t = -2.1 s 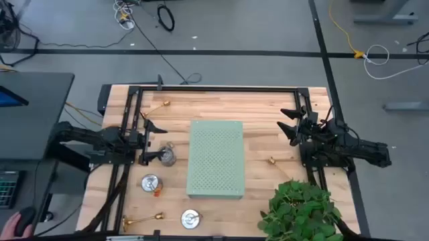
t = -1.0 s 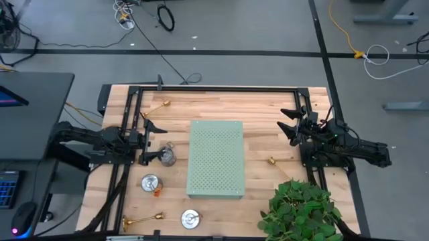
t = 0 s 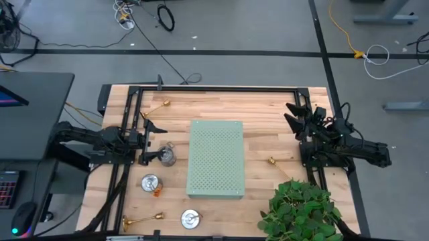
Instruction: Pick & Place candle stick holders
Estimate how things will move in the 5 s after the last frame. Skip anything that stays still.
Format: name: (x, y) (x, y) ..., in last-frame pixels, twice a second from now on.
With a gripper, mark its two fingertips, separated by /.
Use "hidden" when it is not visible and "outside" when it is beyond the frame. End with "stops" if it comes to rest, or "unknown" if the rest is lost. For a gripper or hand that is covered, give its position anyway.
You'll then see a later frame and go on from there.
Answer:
brass candlestick holder: (284, 172) (284, 172) (284, 172) (284, 172) (284, 172) (284, 172) (284, 172) (283, 155) (259, 110) (239, 113) (231, 117)
robot's right gripper: (283, 114)/(285, 105) (260, 140)/(261, 135) (270, 157)/(275, 152) (284, 170)/(290, 167) (281, 171)/(287, 167) (283, 171)/(287, 168) (284, 169)/(284, 169) (279, 147)/(279, 147) (253, 105)/(253, 105) (229, 106)/(229, 106) (228, 113)/(228, 113)

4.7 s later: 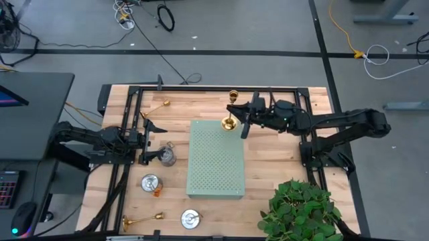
brass candlestick holder: (231, 114) (231, 120) (231, 126) (232, 128) stops
robot's left gripper: (168, 132)/(166, 151) (168, 133)/(166, 152) (168, 133)/(166, 152) (168, 132)/(166, 151) (168, 132)/(166, 151) (168, 132)/(166, 151) (168, 132)/(166, 151) (168, 132)/(166, 151) (168, 130)/(167, 149) (165, 122)/(168, 139) (143, 100)/(155, 110)
robot's right gripper: (227, 108)/(227, 108) (226, 116)/(226, 116) (225, 119)/(225, 119) (230, 125)/(230, 125) (233, 124)/(233, 124) (232, 124)/(232, 124) (231, 125)/(232, 123) (230, 126)/(232, 122) (229, 128)/(235, 117) stops

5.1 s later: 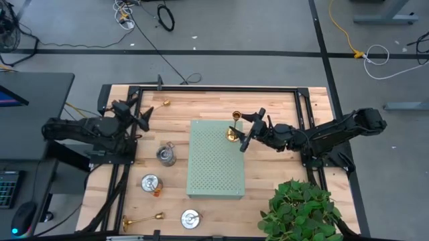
robot's left gripper: (140, 97)/(154, 107) (136, 89)/(152, 99) (143, 93)/(155, 104) (145, 102)/(155, 113) (146, 105)/(156, 116) (146, 105)/(156, 116) (149, 105)/(158, 116) (149, 111)/(157, 121) (149, 110)/(155, 118) (153, 112)/(153, 113) (151, 110)/(151, 111)
robot's right gripper: (230, 127)/(237, 115) (230, 134)/(235, 122) (230, 141)/(235, 128) (231, 141)/(236, 128) (234, 129)/(242, 118) (233, 126)/(242, 115) (236, 127)/(245, 116) (240, 135)/(249, 124) (242, 146)/(250, 134) stops

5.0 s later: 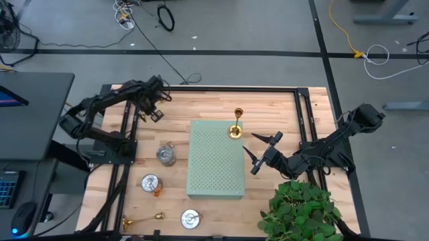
short brass candlestick holder: (152, 108) (164, 121) (177, 133) (189, 146) (204, 153) (214, 158) (216, 156) (223, 152) (231, 148) (235, 147) (235, 150)
robot's left gripper: (151, 110)/(151, 111) (158, 98)/(158, 99) (169, 121)/(169, 122) (191, 146)/(191, 146) (212, 156)/(212, 156) (216, 155)/(215, 157) (216, 155)/(215, 157) (212, 150)/(212, 153) (208, 149)/(208, 151) stops
robot's right gripper: (243, 146)/(252, 134) (243, 147)/(251, 135) (236, 151)/(241, 138) (219, 157)/(223, 142) (209, 156)/(213, 142) (210, 152)/(212, 147) (211, 150)/(211, 150) (218, 145)/(218, 144) (228, 140)/(228, 139) (231, 141)/(231, 140) (231, 142)/(231, 141)

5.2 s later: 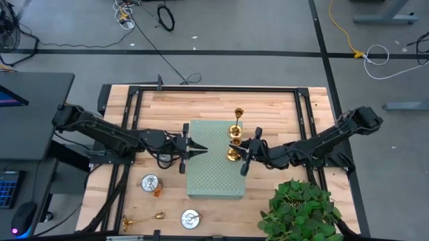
robot's left gripper: (208, 149)/(208, 151) (208, 149)/(208, 151) (208, 149)/(208, 151) (208, 149)/(208, 151) (199, 159)/(198, 161) (167, 163)/(166, 165) (143, 198)/(143, 199) (135, 218)/(135, 219) (136, 219)/(137, 224) (140, 219)/(140, 225) (141, 223)/(141, 228)
robot's right gripper: (230, 144)/(231, 142) (230, 148)/(232, 142) (229, 151)/(234, 139) (234, 157)/(240, 141) (249, 159)/(255, 144) stops

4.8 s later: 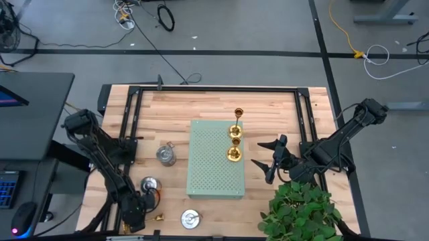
brass candlestick holder: (141, 222) (141, 220) (141, 220) (139, 214) (150, 192) (177, 185) (200, 179) (215, 175) (221, 173) (223, 175) (227, 177)
metal tin with orange tag: (151, 186) (150, 182) (151, 182) (153, 183) (158, 183) hidden hidden (164, 185) stops
robot's left gripper: (140, 220)/(141, 225) (138, 223)/(139, 228) (136, 225)/(136, 226) (135, 219)/(135, 220) (157, 192)/(157, 193) (185, 182)/(185, 182) (209, 179)/(209, 179) (226, 179)/(225, 179) (229, 175)/(229, 175) (231, 175)/(231, 176) (238, 180)/(238, 180)
robot's right gripper: (252, 159)/(258, 144) (252, 160)/(258, 145) (252, 160)/(258, 145) (252, 161)/(258, 146) (252, 169)/(255, 153) (250, 176)/(251, 159) (243, 182)/(243, 164) (235, 180)/(235, 161) (229, 176)/(231, 159) (225, 176)/(225, 161) (225, 178)/(225, 163)

